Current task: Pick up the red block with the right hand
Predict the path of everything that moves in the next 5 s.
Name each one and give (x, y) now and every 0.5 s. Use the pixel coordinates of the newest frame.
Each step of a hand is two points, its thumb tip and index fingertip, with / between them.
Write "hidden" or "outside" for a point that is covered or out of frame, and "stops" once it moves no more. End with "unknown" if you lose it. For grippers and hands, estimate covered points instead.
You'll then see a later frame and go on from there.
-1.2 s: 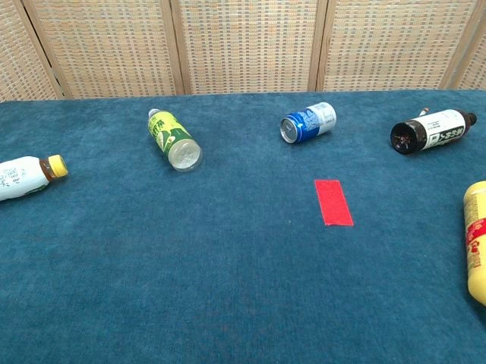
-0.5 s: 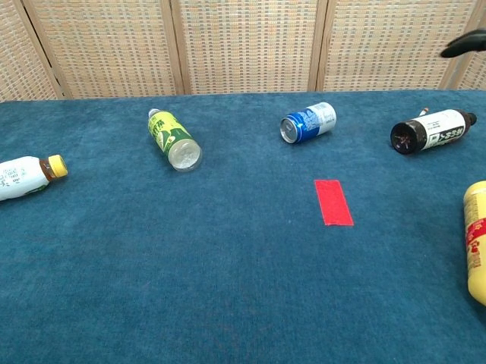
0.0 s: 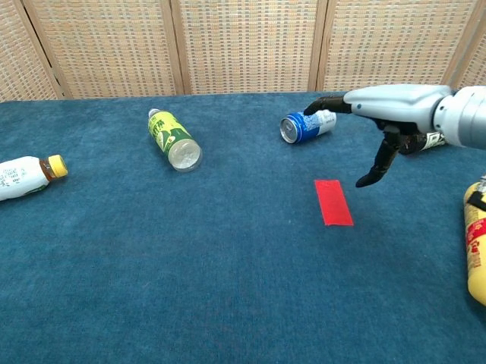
five-fingered robot hand: (357, 185)/(305, 113) (346, 209)/(303, 156) (339, 221)/(310, 187) (336, 226)/(311, 193) (336, 219)/(313, 187) (336, 196)/(315, 165) (342, 223)/(324, 196) (345, 224)/(330, 201) (341, 220)/(332, 202) (338, 214)/(337, 207) (335, 198)/(336, 194)

